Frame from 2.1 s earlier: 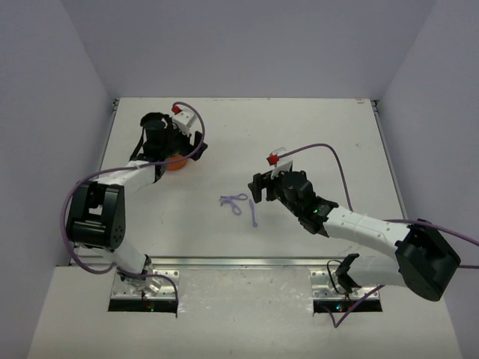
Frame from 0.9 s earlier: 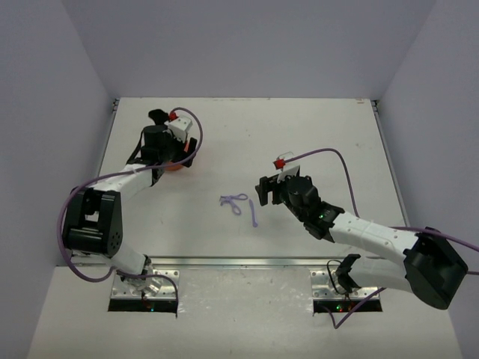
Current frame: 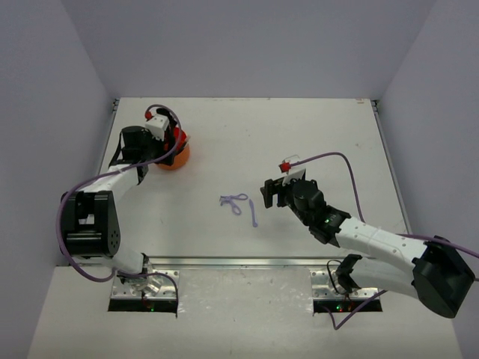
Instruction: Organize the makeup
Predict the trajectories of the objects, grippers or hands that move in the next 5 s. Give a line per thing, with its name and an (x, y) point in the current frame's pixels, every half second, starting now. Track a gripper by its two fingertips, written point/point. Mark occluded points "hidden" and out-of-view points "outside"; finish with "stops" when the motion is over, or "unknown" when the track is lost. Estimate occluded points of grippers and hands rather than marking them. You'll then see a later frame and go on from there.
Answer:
black makeup brush: (165, 123) (166, 123) (166, 123) (168, 123) (171, 127) (172, 132) stops
robot's left gripper: (157, 146)/(174, 153) (146, 144)/(164, 150) (148, 143)/(166, 149) (145, 146)/(163, 152) (137, 143)/(156, 148) (133, 136)/(152, 141) (134, 137)/(153, 141) (130, 130)/(150, 135) (127, 125)/(148, 129) (134, 131)/(155, 136) (155, 133)/(174, 144)
robot's right gripper: (262, 188)/(282, 180) (262, 188)/(283, 181) (263, 190)/(283, 182) (263, 191)/(284, 183) (263, 193)/(283, 186) (261, 203)/(278, 196) (251, 212)/(263, 205) (248, 210)/(259, 201) (230, 216)/(240, 204) (230, 213)/(234, 208) (228, 211)/(231, 208)

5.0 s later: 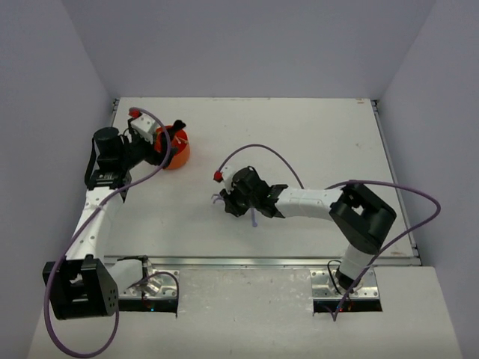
purple eyelash curler: (225, 200) (204, 177) (202, 165) (204, 166) (207, 174) (202, 176) (200, 180) (200, 179) (199, 177) (189, 165) (177, 150)
robot's left gripper: (159, 135)/(177, 148) (181, 162)/(194, 183) (185, 163)/(198, 181) (181, 153)/(196, 169) (180, 149)/(194, 168) (190, 157)/(202, 177) (191, 158)/(201, 172) (197, 163)/(202, 170) (202, 169)/(202, 169) (195, 153)/(195, 153) (184, 142)/(184, 142)
robot's right gripper: (226, 208)/(228, 206) (206, 189)/(208, 186) (201, 177)/(205, 174) (201, 176)/(204, 173) (217, 185)/(217, 181) (211, 178)/(210, 175) (208, 182)/(207, 179) (207, 181)/(206, 178) (208, 181)/(205, 175) (217, 180)/(219, 160) (236, 195)/(253, 171)

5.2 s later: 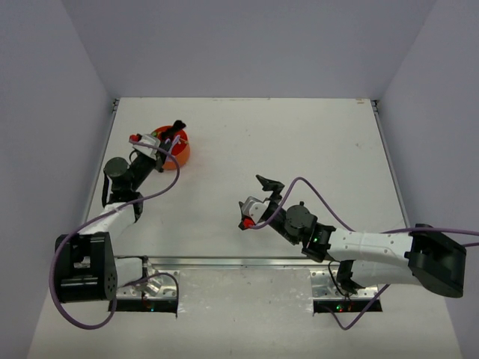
robot's left gripper: (172, 143)/(172, 143) (176, 144)/(176, 144) (178, 146)/(178, 146) (175, 143)/(175, 143) (175, 139)/(175, 139) (175, 141)/(178, 143) (173, 139)/(178, 143) (166, 126)/(172, 131) (163, 135)/(169, 140) (168, 143)/(174, 149) (173, 151)/(181, 160)
robot's right gripper: (239, 202)/(255, 177) (241, 202)/(257, 178) (243, 201)/(259, 178) (243, 203)/(259, 180) (243, 205)/(259, 182) (244, 208)/(258, 185) (242, 206)/(258, 183) (239, 215)/(258, 201) (245, 215)/(250, 213) (247, 208)/(247, 208) (231, 181)/(231, 181)

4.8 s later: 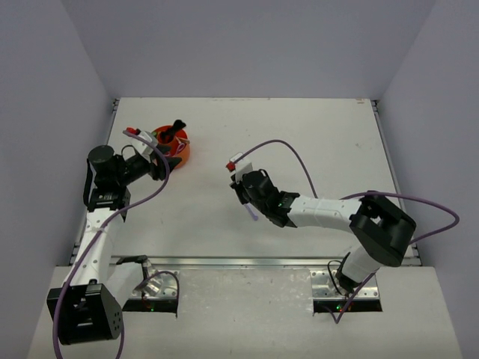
slim purple makeup applicator: (249, 209) hidden hidden (246, 209) (248, 209) (249, 209) (241, 198) (227, 182) (214, 169) (210, 168) (209, 168)
robot's left gripper: (172, 149)/(180, 157) (173, 152)/(181, 161) (173, 154)/(181, 163) (173, 153)/(181, 164) (173, 154)/(181, 164) (173, 154)/(182, 164) (175, 155)/(184, 167) (183, 157)/(194, 165) (195, 164)/(206, 166) (198, 166)/(209, 166) (201, 162)/(208, 162)
robot's right gripper: (235, 184)/(235, 184) (238, 214)/(256, 201) (245, 215)/(257, 208) (247, 208)/(247, 208) (248, 208)/(248, 208) (248, 209)/(248, 209) (245, 204)/(245, 204) (221, 174)/(221, 174) (212, 171)/(212, 171) (210, 170)/(210, 170) (208, 171)/(208, 171)

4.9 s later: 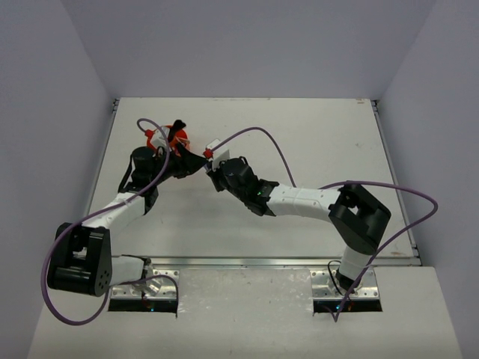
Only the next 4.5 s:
slim purple makeup applicator: (209, 168) (209, 168) (207, 169) (187, 146) (178, 148) stops
robot's left gripper: (200, 162)/(207, 162) (206, 164)/(207, 163) (206, 165)/(206, 165) (189, 132)/(189, 132) (177, 134)/(177, 134) (176, 137)/(176, 137) (174, 136)/(178, 139) (157, 120)/(178, 132) (105, 152)/(136, 156) (113, 203)/(140, 208)
robot's right gripper: (208, 171)/(208, 171) (208, 171)/(208, 171) (206, 175)/(209, 173) (217, 201)/(235, 183) (224, 205)/(242, 187) (228, 208)/(246, 190) (233, 209)/(252, 191) (245, 202)/(266, 187) (301, 195)/(324, 199) (301, 207)/(325, 212)

